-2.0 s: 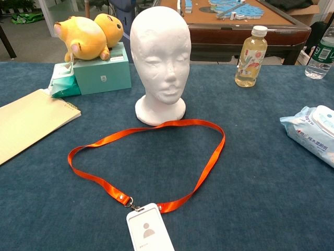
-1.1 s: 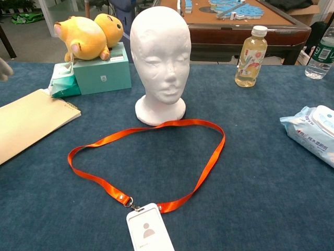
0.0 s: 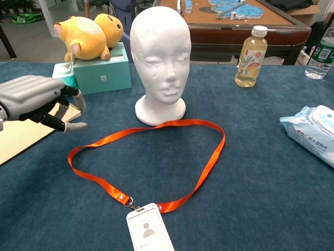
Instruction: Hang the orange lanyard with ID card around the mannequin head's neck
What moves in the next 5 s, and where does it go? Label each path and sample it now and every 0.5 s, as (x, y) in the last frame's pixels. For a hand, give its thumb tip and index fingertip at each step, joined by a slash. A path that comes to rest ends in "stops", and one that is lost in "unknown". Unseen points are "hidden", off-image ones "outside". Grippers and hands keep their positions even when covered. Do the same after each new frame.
left robot hand: (86, 125)/(83, 109) (74, 145)/(87, 124) (84, 144)/(94, 124) (87, 151)/(95, 133) (89, 148)/(96, 131) (92, 141)/(96, 129) (92, 134)/(93, 130) (95, 130)/(94, 127) (101, 127)/(100, 124) (104, 124)/(103, 122) (103, 123)/(102, 120)

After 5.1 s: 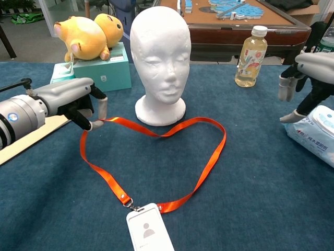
left robot hand: (103, 122)/(102, 119) (103, 122)/(102, 119) (104, 122)/(103, 119) (103, 121)/(102, 118) (101, 120)/(100, 117) (100, 120)/(99, 117) (99, 121)/(98, 118) (100, 121)/(99, 118) (99, 121)/(98, 119) (99, 121)/(98, 118) (96, 115)/(95, 112)
right robot hand: (281, 120)/(282, 99) (249, 128)/(251, 110) (230, 129)/(233, 111) (219, 131)/(222, 115) (213, 132)/(216, 118) (211, 133)/(214, 120) (212, 132)/(214, 121) (212, 126)/(214, 121) (213, 126)/(214, 122) (211, 126)/(214, 121) (212, 123)/(214, 119)

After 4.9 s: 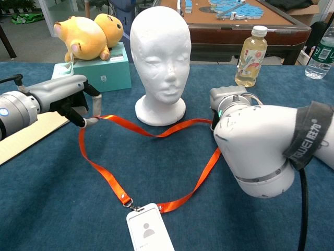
orange lanyard with ID card: (152, 181) (151, 174) (151, 151) (154, 94) (173, 86) (179, 85) (175, 76) (173, 69) (171, 65) (165, 65) (160, 66)
left robot hand: (98, 120)/(97, 117) (90, 98)/(89, 95) (87, 57)/(85, 52) (87, 13)/(82, 7) (112, 4)/(109, 0) (132, 6)/(129, 1) (128, 0)/(125, 0) (124, 0)/(122, 0) (122, 0)/(120, 0) (119, 0)/(117, 0) (116, 2)/(114, 1)
right robot hand: (212, 126)/(214, 122) (212, 109)/(214, 106) (225, 70)/(230, 65) (247, 25)/(254, 19) (266, 3)/(270, 0) (258, 0)/(262, 0) (254, 0)/(258, 0) (253, 0)/(257, 0) (251, 1)/(254, 0) (236, 1)/(240, 0) (220, 1)/(224, 1)

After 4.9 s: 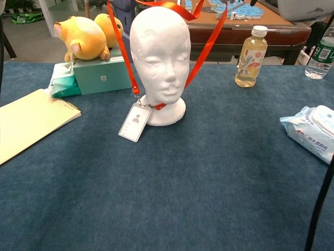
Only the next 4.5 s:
orange lanyard with ID card: (160, 65) (160, 68) (159, 71) (145, 90) (136, 108) (134, 113) stops
left robot hand: (116, 0)/(115, 0) (113, 8)/(111, 4) (113, 13)/(111, 8) (114, 11)/(112, 3) (112, 14)/(107, 1) (96, 12)/(91, 0) (67, 19)/(68, 0) (25, 36)/(25, 0) outside outside
right robot hand: (221, 0)/(224, 0) (219, 7)/(222, 3) (215, 13)/(217, 8) (203, 18)/(211, 0) (200, 17)/(207, 0) (208, 12)/(216, 0) (242, 23)/(247, 0) (288, 39)/(292, 2) outside outside

